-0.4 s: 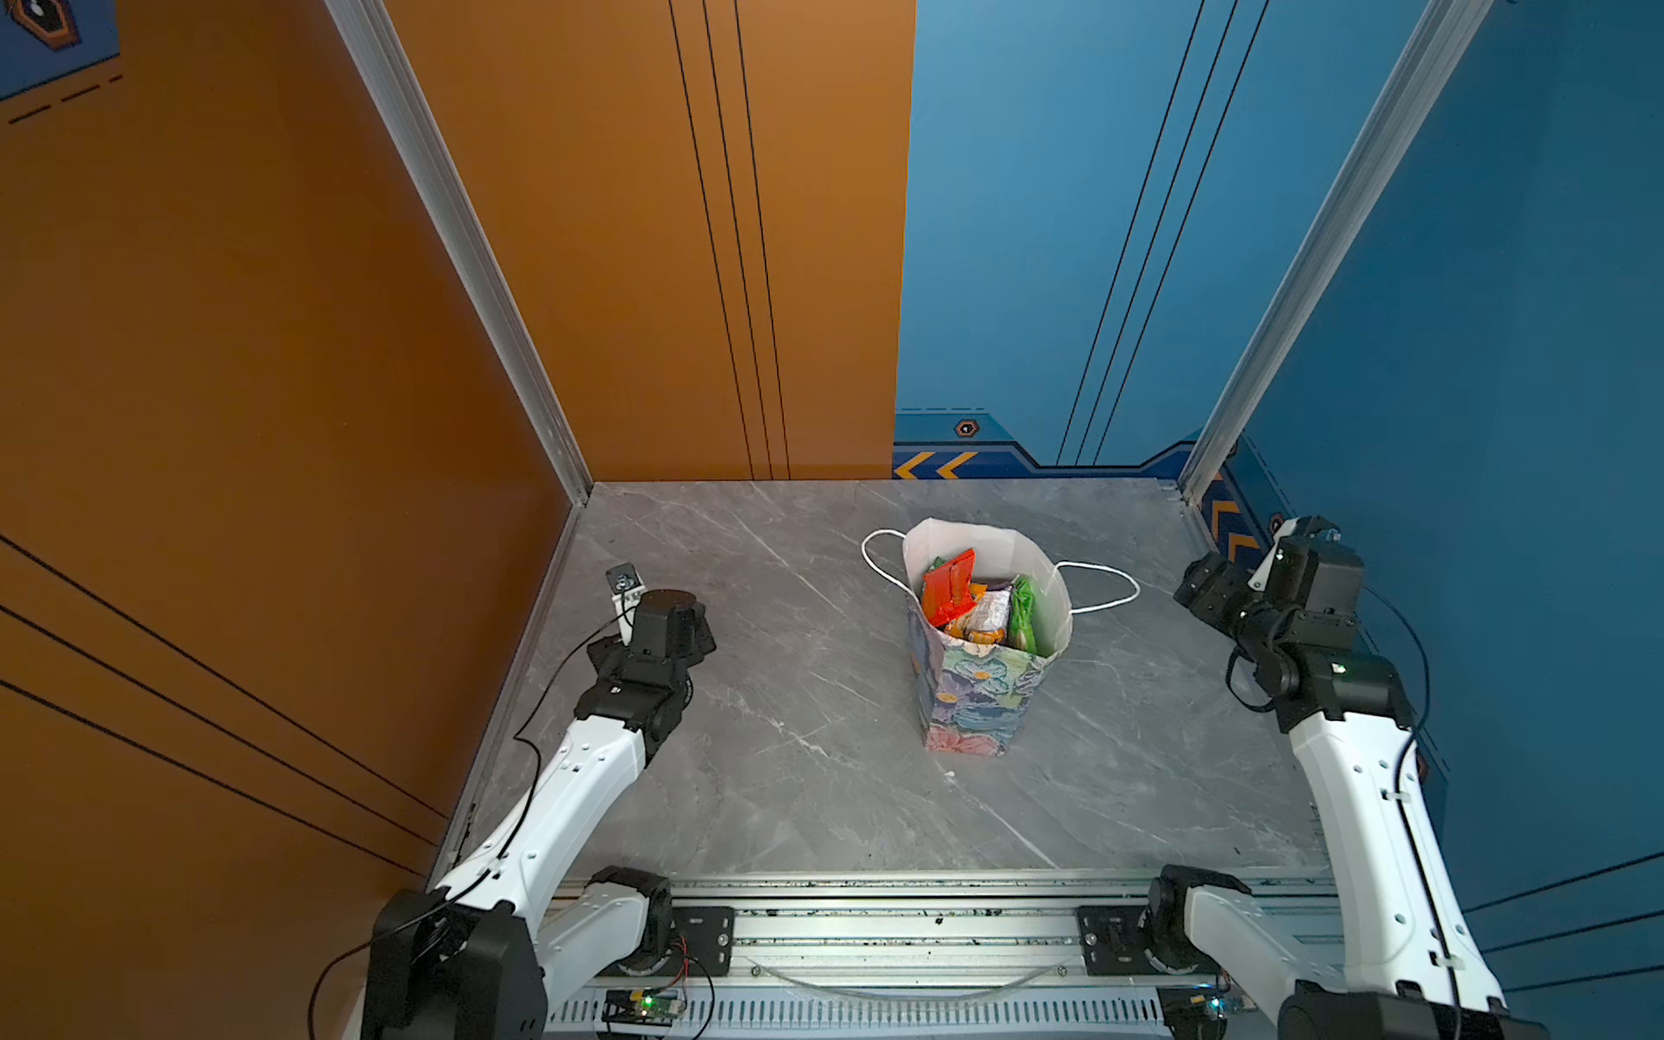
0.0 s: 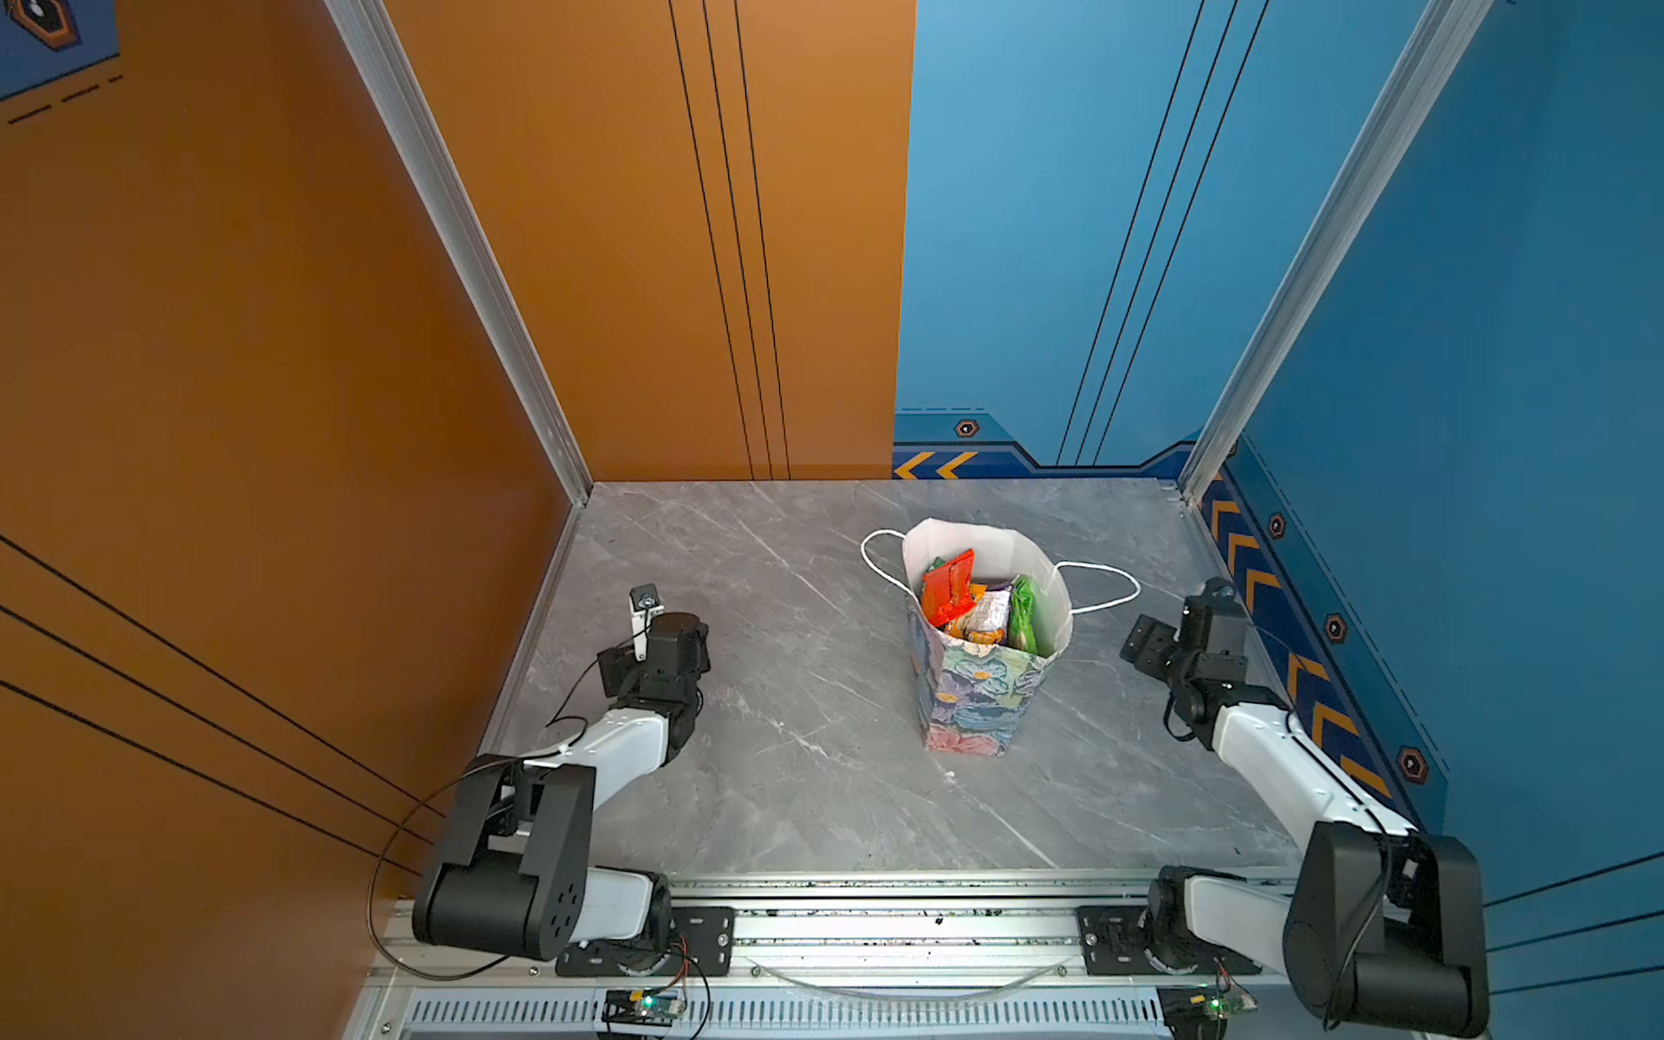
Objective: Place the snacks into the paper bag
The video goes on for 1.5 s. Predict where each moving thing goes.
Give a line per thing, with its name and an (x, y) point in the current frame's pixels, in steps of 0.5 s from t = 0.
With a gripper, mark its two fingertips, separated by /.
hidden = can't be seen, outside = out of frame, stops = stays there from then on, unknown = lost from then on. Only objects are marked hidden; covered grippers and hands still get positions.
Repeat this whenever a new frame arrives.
robot's left gripper: (625, 642)/(686, 624) (661, 628)/(721, 625) stops
robot's right gripper: (1137, 630)/(1197, 656) (1086, 630)/(1147, 638) stops

